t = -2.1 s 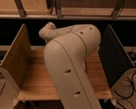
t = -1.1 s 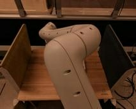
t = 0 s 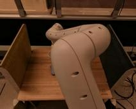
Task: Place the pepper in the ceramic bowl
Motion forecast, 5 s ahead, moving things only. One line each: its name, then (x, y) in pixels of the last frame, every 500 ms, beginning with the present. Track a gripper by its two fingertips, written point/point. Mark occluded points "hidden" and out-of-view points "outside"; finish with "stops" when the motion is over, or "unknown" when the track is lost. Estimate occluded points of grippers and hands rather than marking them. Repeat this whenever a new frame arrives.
robot's right gripper: (53, 52)/(64, 45) (60, 56)/(71, 49) (60, 56)/(71, 49) (63, 59)/(75, 54) (70, 61)/(82, 56) (75, 70)/(89, 65) (76, 72)/(90, 67) (68, 69)/(80, 63) (75, 72)/(88, 67) (74, 74)/(87, 72) (74, 74)/(88, 72)

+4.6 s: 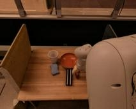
dark red pepper: (77, 73) (77, 73) (77, 73) (77, 73) (78, 73) (78, 73) (77, 73) (74, 70) (72, 64) hidden hidden
orange ceramic bowl: (70, 61) (70, 61) (70, 61) (70, 61) (70, 61) (70, 61) (69, 61) (66, 59) (65, 58) (65, 57) (65, 56)
robot's right gripper: (74, 74)/(87, 72) (74, 74)/(88, 73) (76, 74)/(89, 75) (76, 75)/(89, 75) (75, 76)/(88, 76) (75, 76)/(82, 76) (77, 76)/(77, 76) (73, 74)/(73, 74) (70, 66)/(71, 66) (71, 63)/(71, 63) (68, 57)/(69, 56)

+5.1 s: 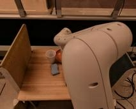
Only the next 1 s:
robot's right gripper: (68, 56)/(68, 55) (66, 57)/(68, 56) (64, 58)/(70, 55)

